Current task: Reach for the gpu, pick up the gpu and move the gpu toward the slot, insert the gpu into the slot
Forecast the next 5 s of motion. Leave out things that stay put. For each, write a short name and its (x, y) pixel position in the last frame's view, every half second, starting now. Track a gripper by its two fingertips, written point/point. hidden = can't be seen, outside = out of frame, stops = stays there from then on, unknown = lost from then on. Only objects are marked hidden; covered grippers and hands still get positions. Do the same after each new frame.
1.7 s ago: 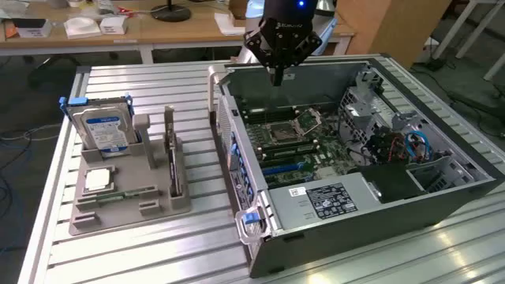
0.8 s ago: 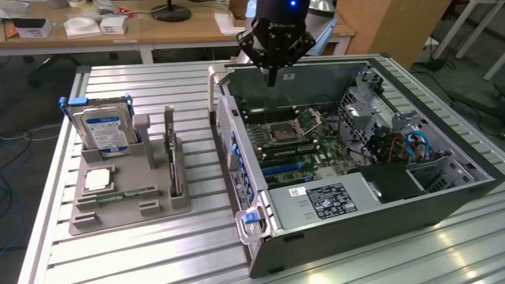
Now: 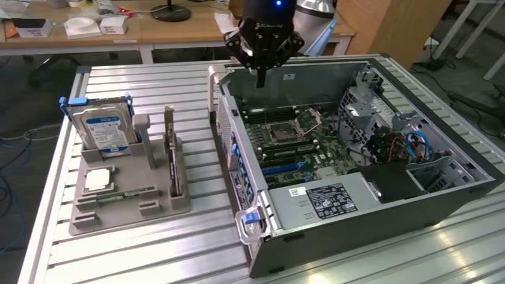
gripper: (261, 97)/(261, 97) (253, 97)/(253, 97) (244, 98)/(244, 98) (234, 98)/(234, 98) (224, 99)/(224, 99) (213, 100)/(213, 100) (202, 100)/(202, 100) (191, 101)/(191, 101) (180, 102)/(180, 102) (168, 103)/(168, 103) (157, 103)/(157, 103)

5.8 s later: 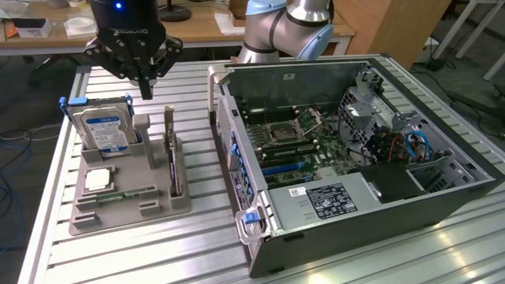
gripper: (144, 104)/(144, 104) (144, 104)/(144, 104) (144, 104)/(144, 104) (148, 104)/(141, 104) (154, 104)/(134, 104) (159, 103)/(128, 103) (160, 105)/(125, 107) (159, 110)/(125, 112) (160, 116)/(126, 118) (160, 121)/(127, 124) (161, 129)/(128, 132)

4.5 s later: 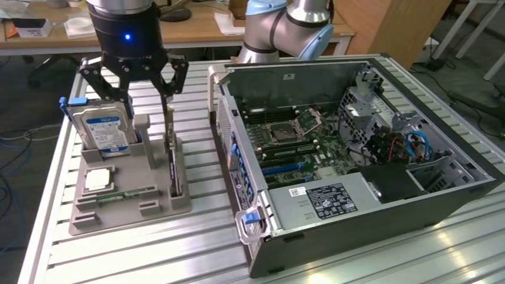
gripper: (160, 121)/(127, 124) (161, 129)/(128, 132) (163, 136)/(130, 139) (167, 140)/(135, 143) (170, 144)/(138, 147) (171, 148)/(140, 151) (172, 151)/(141, 155) (173, 155)/(143, 159) (175, 159)/(146, 162) (178, 162)/(148, 165) (178, 165)/(149, 169)

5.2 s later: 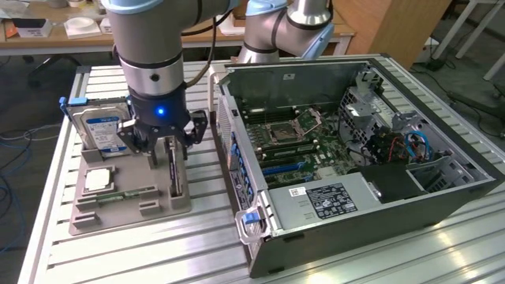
gripper: (178, 167)/(150, 170) (179, 170)/(150, 173) (179, 172)/(151, 176) (179, 171)/(152, 175) (179, 168)/(152, 171) (179, 167)/(152, 170) (179, 167)/(152, 170) (179, 167)/(152, 170) (176, 168)/(155, 170) (171, 169)/(160, 170) (170, 169)/(161, 170)

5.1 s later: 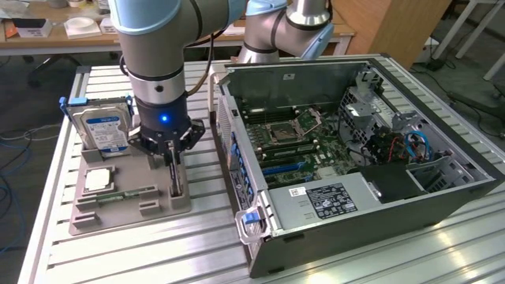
graphics card: (173, 155) (173, 155) (173, 155) (171, 148) (169, 140) (168, 133) (166, 125) (165, 117) (163, 106) (161, 95) (158, 84)
gripper: (170, 169)/(161, 170) (170, 169)/(161, 170) (170, 167)/(161, 168) (169, 160)/(160, 161) (169, 153)/(159, 154) (168, 145)/(158, 146) (167, 136)/(157, 137) (166, 127)/(156, 128) (165, 117)/(154, 118) (164, 106)/(153, 107) (163, 94)/(151, 95)

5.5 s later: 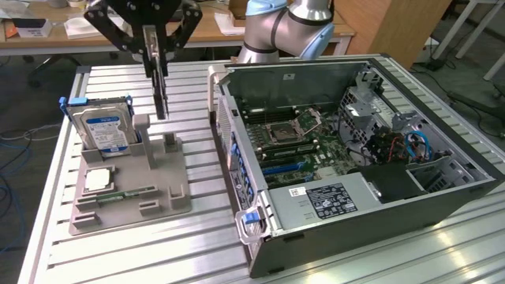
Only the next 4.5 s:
graphics card: (156, 73) (154, 63) (156, 57) (172, 56) (188, 55) (204, 56) (219, 56) (235, 56) (251, 56) (267, 55)
gripper: (162, 81)/(149, 82) (161, 67)/(147, 67) (162, 65)/(149, 65) (179, 65)/(166, 65) (196, 65)/(184, 65) (213, 65)/(201, 65) (230, 65)/(218, 65) (245, 65)/(234, 65) (261, 65)/(250, 65) (275, 65)/(265, 65)

